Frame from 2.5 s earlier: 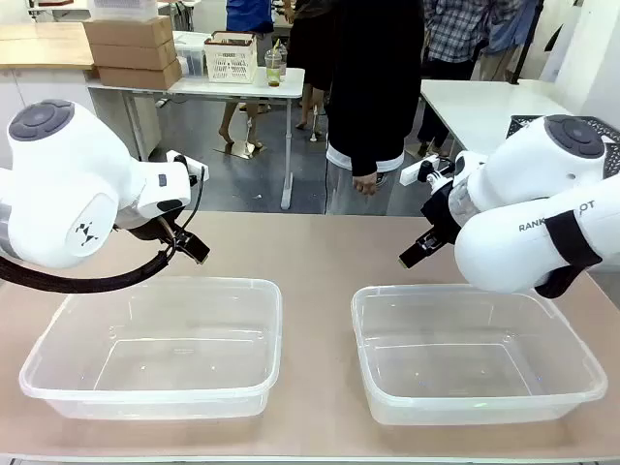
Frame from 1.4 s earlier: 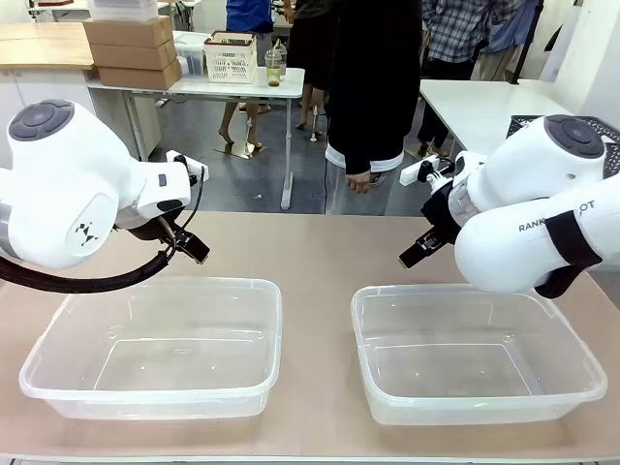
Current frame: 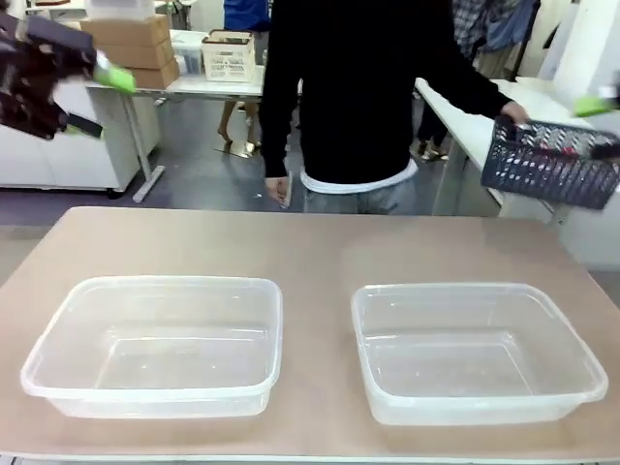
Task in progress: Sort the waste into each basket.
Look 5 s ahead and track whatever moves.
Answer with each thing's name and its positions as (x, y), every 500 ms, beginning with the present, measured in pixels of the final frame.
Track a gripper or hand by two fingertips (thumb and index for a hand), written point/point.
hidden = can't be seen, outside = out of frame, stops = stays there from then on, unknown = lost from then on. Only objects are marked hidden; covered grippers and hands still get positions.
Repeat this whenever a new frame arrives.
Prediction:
dark gray perforated basket: (553, 163) (507, 231) (515, 244) stops
crushed red can: (548, 155) (494, 221) (504, 233) (500, 233) (504, 236) hidden hidden hidden hidden hidden hidden
crushed red can: (571, 160) (517, 230) (535, 253) (542, 261) (549, 259) (552, 260) (555, 259) hidden hidden (530, 252) (529, 251)
crushed black Pepsi can: (528, 139) (511, 196) (514, 212) (511, 213) hidden hidden hidden hidden hidden hidden hidden
clear bottle with blue cap: hidden (503, 244) (508, 255) (505, 255) (508, 256) hidden hidden hidden hidden (510, 257) (510, 257)
clear plastic cup: hidden (535, 244) (548, 253) (548, 253) (543, 255) hidden (542, 257) stops
hand on the left: (287, 197)/(282, 203) (293, 197)/(289, 203) (328, 205)/(324, 212) (485, 199)/(498, 201) (513, 245)/(528, 249) outside outside outside outside outside outside
hand on the right: (518, 126)/(528, 126) (524, 190)/(537, 188) (533, 177)/(565, 202) (517, 215)/(530, 218) (546, 239)/(558, 239) outside outside outside outside outside outside
robot's left gripper: (134, 91)/(107, 132) (91, 63)/(71, 117) (110, 93)/(83, 139) (33, 250)/outside (39, 268)/outside (8, 320)/outside (36, 306)/outside (46, 317)/outside (35, 323)/outside (40, 312)/outside (89, 317)/(30, 321)
robot's right gripper: (580, 159)/(568, 115) (597, 172)/(589, 121) (577, 169)/(566, 119) (364, 275)/(311, 255) (360, 288)/(305, 280) (299, 355)/(236, 367) (286, 359)/(223, 365) (293, 362)/(232, 363) (301, 347)/(241, 349) (300, 345)/(239, 346) (307, 349)/(247, 349)

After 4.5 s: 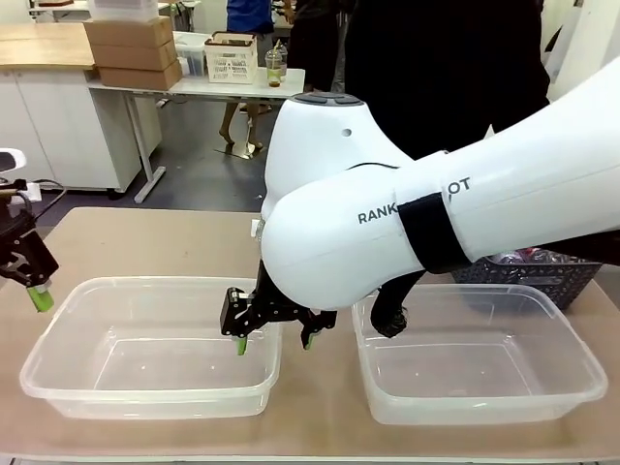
clear plastic bin: (157, 347) (158, 347) (158, 348) (159, 349) (167, 344) (183, 332) (208, 308) (243, 289) (319, 278) (338, 272) (340, 271)
crushed red can: hidden hidden hidden hidden hidden (500, 238) (504, 236) (497, 226) hidden hidden hidden
crushed red can: (530, 252) (529, 251) (527, 250) (526, 249) (525, 242) (525, 236) (528, 231) (523, 221) (519, 218) (515, 218) (512, 216)
crushed black Pepsi can: hidden hidden hidden hidden hidden hidden (510, 219) (505, 217) (522, 228) (522, 236) (521, 241)
clear plastic cup: (545, 255) (543, 254) (542, 254) (540, 254) (538, 250) (540, 247) (544, 249) (533, 249) (540, 252) (542, 254) (542, 257)
hand on the left: outside outside outside outside outside (525, 232)/(515, 245) (550, 221)/(547, 240) (503, 222)/(489, 237) (519, 219)/(506, 237) (522, 218)/(510, 231) outside
hand on the right: outside outside outside outside outside (532, 232)/(542, 237) outside (510, 201)/(544, 232) (520, 195)/(548, 219) (526, 206)/(549, 234) (521, 210)/(540, 234)
robot's left gripper: (40, 312)/outside (89, 317)/(30, 321) (66, 346)/(44, 348) (59, 338)/(57, 338) (66, 337)/(60, 337) (81, 315)/(74, 315) (115, 273)/(109, 273) (144, 257)/(138, 258) (213, 242)/(208, 243) (243, 246)/(238, 247) (240, 243)/(235, 245)
robot's right gripper: (300, 345)/(239, 346) (307, 349)/(247, 349) (280, 356)/(276, 356) (289, 359)/(268, 359) (284, 356)/(280, 356) (310, 333)/(306, 333) (345, 307)/(341, 307) (371, 310)/(366, 309) (430, 298)/(425, 297) (459, 284)/(455, 284) (449, 283)/(445, 282)

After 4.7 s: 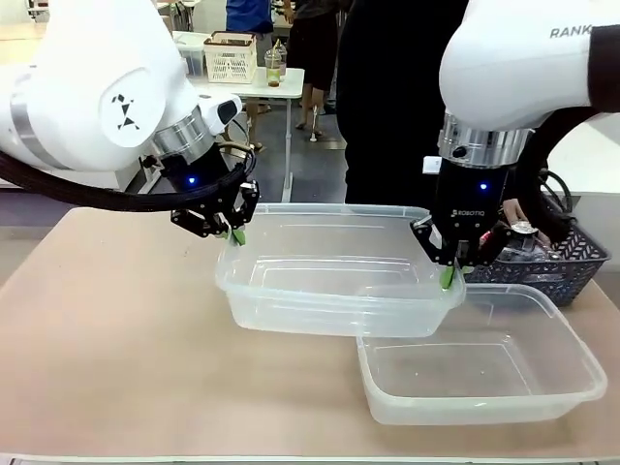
crushed red can: hidden hidden hidden hidden (356, 163) (363, 246) (366, 283) (364, 284) (361, 285) (365, 292) (368, 291)
crushed red can: (513, 218) (511, 215) (510, 211) (505, 213) (500, 215) (463, 170) (388, 193) (329, 246) (332, 267) (331, 270) (324, 269)
crushed black Pepsi can: (520, 239) (521, 242) (522, 245) (522, 245) (522, 245) (522, 245) (521, 244) (519, 243) hidden (370, 239) (385, 264)
clear bottle with blue cap: (517, 253) (516, 247) (515, 242) stops
hand on the left: (521, 217)/(511, 229) outside outside outside (362, 139)/(347, 178) (418, 137)/(408, 169) (388, 174)/(376, 200) (379, 181)/(367, 203) (409, 159)/(398, 181) (352, 167)/(342, 187) (326, 158)/(332, 172)
hand on the right: (528, 212)/(548, 243) (516, 209)/(535, 227) (504, 206)/(521, 211) (501, 209)/(514, 218) (498, 212)/(508, 225) outside outside (506, 222)/(533, 237) outside outside outside

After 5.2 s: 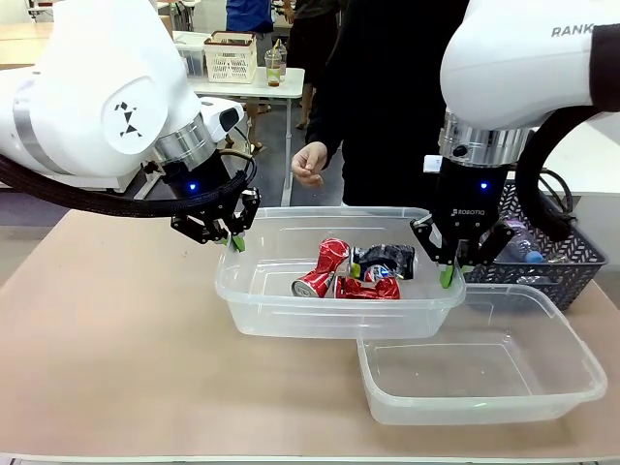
clear plastic bin: (340, 272) (340, 272) (330, 226) (325, 209) (325, 210) (325, 209) (326, 209) (325, 209) (323, 210) (320, 210) (313, 206)
crushed red can: (367, 291) (367, 292) (354, 247) (345, 226) (343, 224) (342, 224) (342, 227) (341, 233) (340, 239) (339, 246) (331, 243)
crushed red can: (321, 269) (320, 269) (311, 226) (302, 209) (300, 209) (301, 208) (301, 208) (300, 208) (298, 208) (297, 209) (295, 205)
crushed black Pepsi can: (383, 263) (380, 260) (367, 218) (359, 201) (358, 201) (358, 201) (357, 203) (356, 204) (354, 205) (351, 205) (346, 202)
hand on the left: (311, 171)/(321, 182) (276, 151)/(284, 192) (253, 164)/(262, 200) (241, 171)/(253, 207) (240, 172)/(254, 209) (240, 172)/(254, 209) (240, 169)/(253, 207) (240, 164)/(252, 206) (240, 160)/(250, 206) (240, 156)/(248, 206) (234, 155)/(240, 200)
hand on the right: outside (440, 170)/(419, 192) (416, 170)/(399, 199) (403, 171)/(388, 203) (402, 171)/(388, 204) (401, 171)/(388, 204) (400, 169)/(388, 205) (399, 167)/(387, 206) (397, 165)/(386, 207) (396, 163)/(384, 208) (388, 155)/(379, 207)
robot's left gripper: (241, 246)/(235, 247) (240, 246)/(235, 247) (244, 195)/(240, 197) (232, 194)/(227, 196) (237, 192)/(233, 193) (237, 192)/(232, 193) (247, 189)/(230, 195) (255, 159)/(215, 176) (252, 154)/(206, 177) (251, 154)/(204, 177) (325, 161)/(267, 187)
robot's right gripper: (450, 284)/(446, 284) (450, 284)/(446, 284) (431, 227)/(427, 227) (411, 213)/(408, 213) (419, 208)/(416, 208) (419, 208)/(416, 208) (432, 203)/(411, 203) (440, 190)/(398, 181) (447, 196)/(396, 185) (442, 193)/(392, 180) (572, 220)/(506, 211)

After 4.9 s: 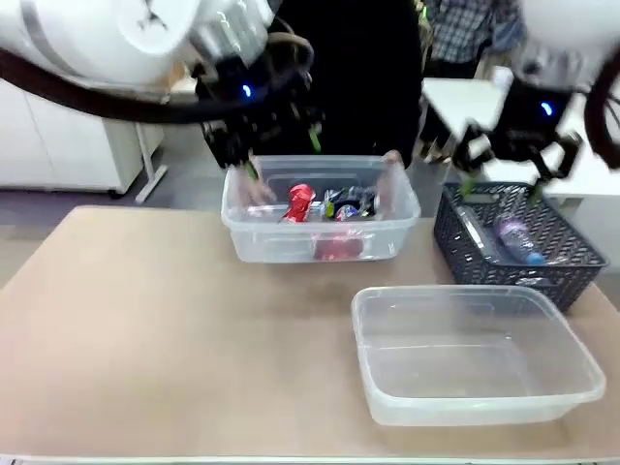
clear plastic bin: (320, 208) (286, 197) (171, 219) (102, 232) stops
clear plastic bin: (475, 354) (475, 354) (475, 354) (475, 354) (475, 354) (474, 353) (472, 352) (471, 351) (451, 322) (412, 277) (351, 236)
crushed red can: (338, 247) (302, 228) (187, 226) (118, 224) stops
crushed red can: (296, 207) (288, 196) (159, 234) (81, 258) stops
crushed black Pepsi can: (350, 203) (329, 197) (205, 235) (129, 258) stops
clear plastic cup: (544, 265) (544, 265) (544, 265) (544, 265) (544, 265) (541, 256) (533, 232) (518, 215) (503, 227) (504, 238) (506, 246)
hand on the left: (242, 160)/(251, 203) (202, 136)/(197, 184) outside outside outside outside outside (496, 215)/(478, 228) (489, 209)/(478, 220) (508, 209)/(494, 224) (531, 250)/(505, 256)
hand on the right: (392, 155)/(382, 207) (370, 156)/(368, 204) (356, 167)/(352, 200) (346, 175)/(343, 195) (356, 166)/(354, 182) (400, 162)/(398, 179) (465, 185)/(472, 206) (515, 204)/(532, 232) (511, 205)/(529, 230) (506, 205)/(523, 219) (505, 202)/(521, 224)
robot's left gripper: (308, 146)/(252, 172) (346, 204)/(289, 228) (361, 271)/(303, 300) (375, 309)/(315, 338) (383, 353)/(324, 370) (392, 370)/(345, 380) (384, 369)/(359, 375) (366, 369)/(364, 370) (352, 340)/(350, 341) (287, 270)/(284, 272) (229, 231)/(226, 233)
robot's right gripper: (519, 200)/(460, 190) outside/(553, 243) outside/(557, 320) (618, 336)/(556, 341) (592, 360)/(531, 362) (578, 369)/(555, 367) (567, 365)/(565, 365) (569, 364)/(565, 363) (580, 365)/(576, 365) (524, 310)/(520, 310) (456, 260)/(452, 260)

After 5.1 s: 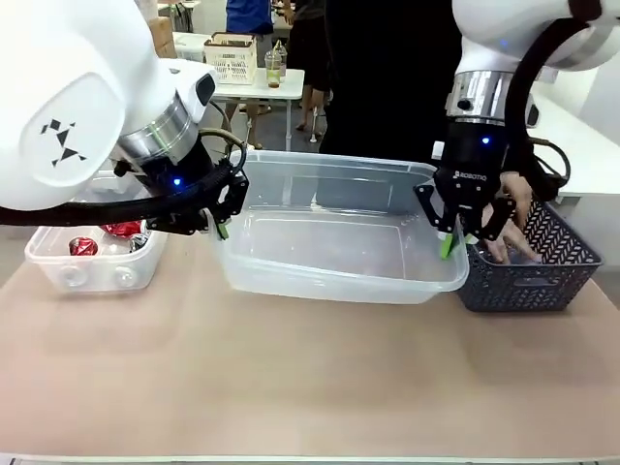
clear plastic bin: (339, 228) (322, 253) (322, 264) stops
clear bottle with blue cap: (508, 243) (503, 240) (503, 242) (501, 240) (502, 241) (495, 236) (483, 195) (347, 146) (291, 231) (280, 254) (278, 256)
clear plastic cup: (507, 248) (505, 253) (516, 255) (520, 257) (527, 262) (522, 263) (517, 263) (518, 259) (527, 251) (417, 157) (314, 212)
hand on the left: (536, 258)/(507, 263) (522, 249)/(510, 262) (491, 226)/(480, 232) (488, 228)/(480, 236) (516, 248)/(505, 256) (488, 218)/(479, 231) outside (327, 122)/(312, 156) (323, 195)/(315, 225) (353, 133)/(349, 172) (338, 201)/(322, 223)
hand on the right: (505, 201)/(521, 225) (498, 201)/(516, 222) (508, 232)/(547, 254) (510, 246)/(545, 257) (501, 215)/(523, 233) (502, 212)/(521, 237) (494, 176)/(515, 203) (505, 210)/(532, 240) (506, 235)/(538, 248) (437, 152)/(450, 179) (448, 189)/(466, 220)
robot's left gripper: (224, 231)/(221, 233) (215, 254)/(212, 255) (219, 271)/(216, 273) stops
robot's right gripper: (449, 257)/(445, 257) (422, 270)/(419, 270) (415, 277)/(411, 277) stops

